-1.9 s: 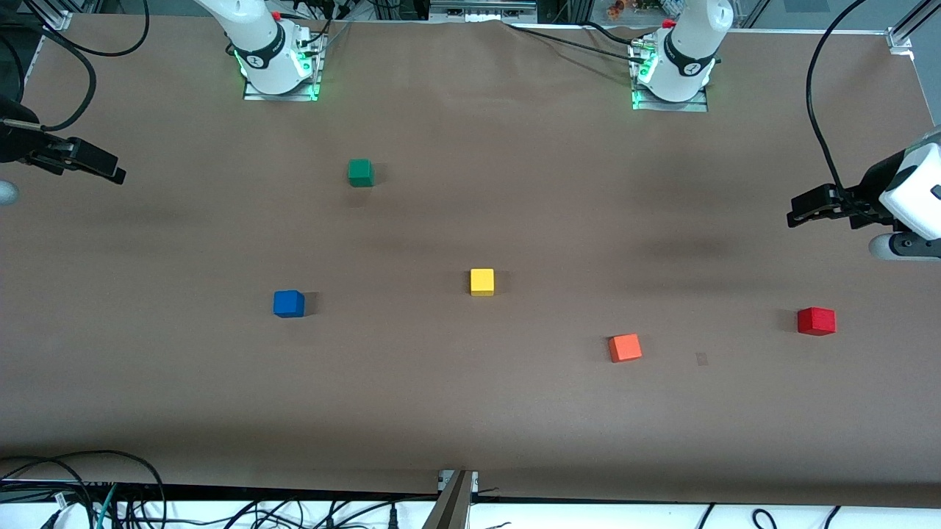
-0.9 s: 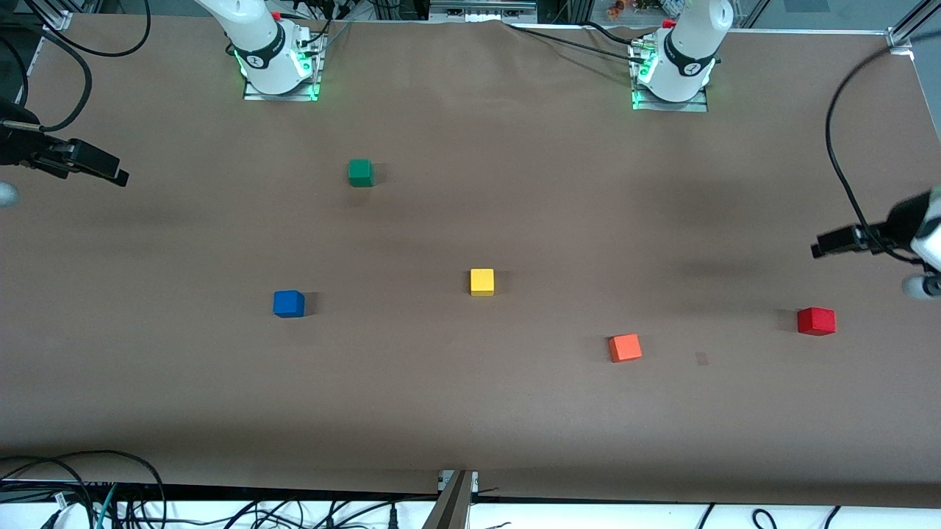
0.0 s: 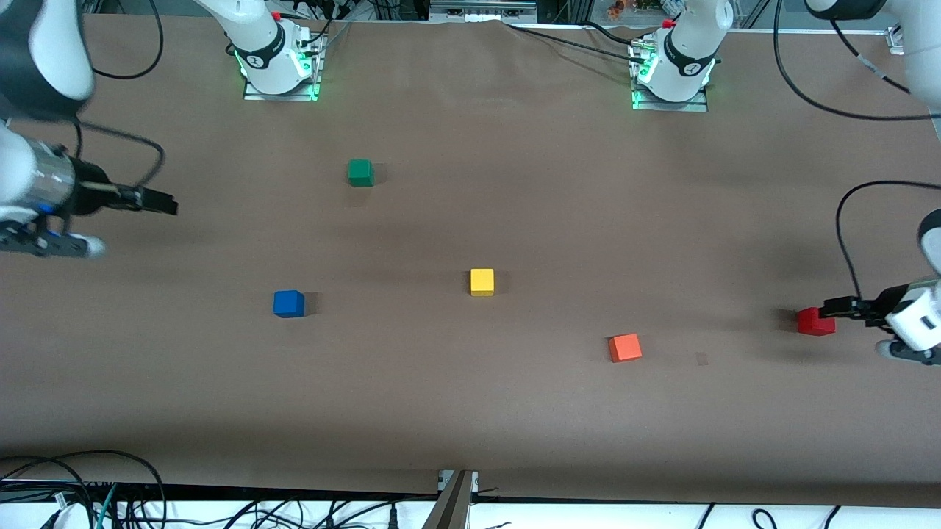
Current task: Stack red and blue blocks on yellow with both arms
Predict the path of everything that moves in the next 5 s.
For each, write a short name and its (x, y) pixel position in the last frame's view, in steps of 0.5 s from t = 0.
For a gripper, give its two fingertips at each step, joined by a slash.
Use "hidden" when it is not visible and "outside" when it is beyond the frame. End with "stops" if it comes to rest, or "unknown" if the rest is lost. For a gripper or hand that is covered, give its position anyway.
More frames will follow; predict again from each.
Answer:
red block: (816, 320) (816, 320) (816, 320) (814, 321) (797, 325) hidden hidden (489, 267) (487, 271) stops
blue block: (288, 303) (288, 303) (288, 303) (288, 303) (288, 303) (276, 299) (262, 293) (240, 281) stops
robot's left gripper: (821, 315)/(865, 322) (810, 321)/(851, 330) (806, 316)/(846, 325) (807, 318)/(830, 323) (787, 322)/(812, 327) (646, 304)/(672, 309) (522, 261)/(548, 265) (469, 254)/(492, 257) (475, 266)/(498, 269) stops
robot's right gripper: (126, 206)/(175, 211) (153, 251)/(201, 247) (240, 308)/(282, 301) (256, 313)/(294, 308) (260, 309)/(296, 305) (269, 309)/(291, 307) (247, 297)/(271, 294) (219, 285)/(245, 281) stops

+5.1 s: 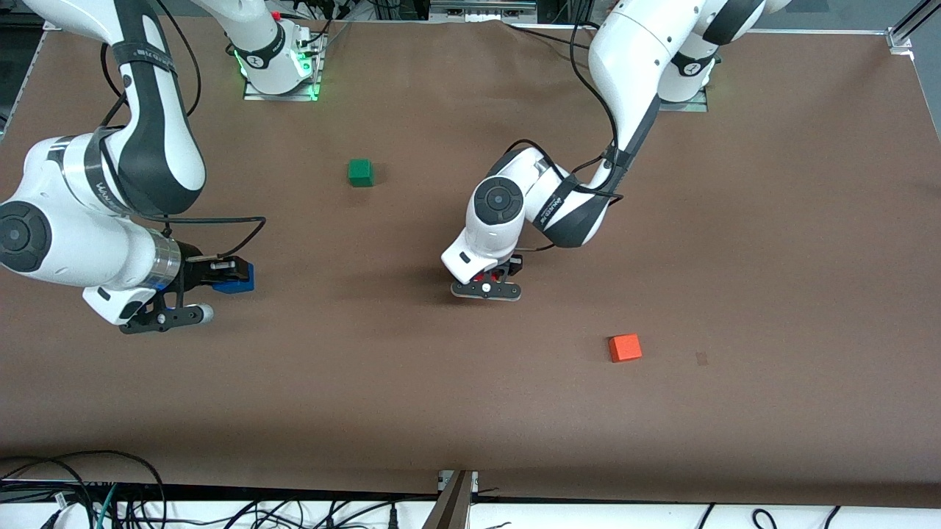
blue block: (234, 278) (241, 276) (321, 273) hidden hidden hidden hidden hidden hidden hidden (482, 267)
robot's left gripper: (470, 272)/(495, 274) (468, 273)/(510, 273) (586, 300)/(636, 297) (766, 290)/(824, 284) (806, 253)/(865, 249) (790, 229)/(848, 226) stops
robot's right gripper: (217, 281)/(244, 277) (222, 280)/(248, 277) (301, 277)/(329, 277) (431, 271)/(458, 274) (471, 269)/(496, 273) (469, 272)/(494, 276) (472, 269)/(497, 272) (472, 268)/(497, 272) (470, 270)/(494, 273) (465, 269)/(496, 273) (433, 274)/(477, 283)

